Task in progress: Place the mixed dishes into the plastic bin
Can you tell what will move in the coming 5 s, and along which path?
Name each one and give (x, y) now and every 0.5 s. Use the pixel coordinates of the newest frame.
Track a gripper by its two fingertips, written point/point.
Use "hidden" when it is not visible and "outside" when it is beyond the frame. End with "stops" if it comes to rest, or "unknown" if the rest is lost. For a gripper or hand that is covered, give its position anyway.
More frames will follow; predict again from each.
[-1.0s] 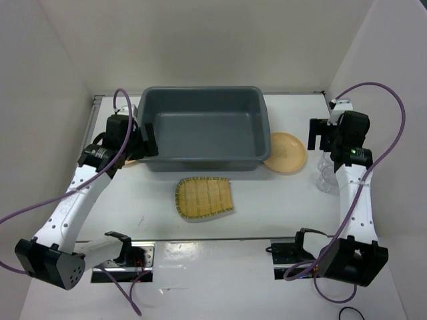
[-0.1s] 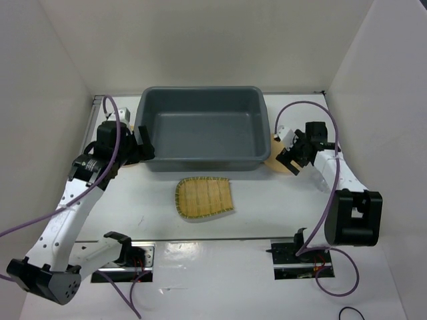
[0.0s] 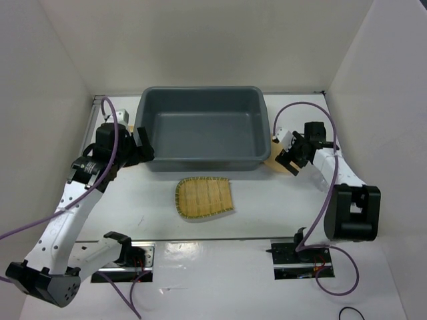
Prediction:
round tan plate: (284, 153) (285, 151) (287, 148) (295, 144) (297, 126) (283, 94) (239, 100) (232, 128) (230, 128) stops
robot's left gripper: (128, 155)/(152, 149) (127, 163)/(152, 156) (124, 166)/(148, 158) (121, 167)/(146, 159) (119, 168)/(143, 158) (116, 169)/(139, 159) (109, 169)/(134, 158) (112, 159)/(138, 149) (101, 150)/(123, 137) (95, 156)/(109, 139) (102, 165)/(113, 148)
robot's right gripper: (288, 168)/(299, 152) (288, 175)/(294, 161) (287, 169)/(289, 164) (287, 162)/(287, 162) (289, 135)/(289, 135) (281, 90)/(281, 90) (227, 122)/(227, 122) (227, 139)/(227, 139) (227, 130)/(237, 118) (257, 138)/(271, 130) (260, 144)/(274, 138)

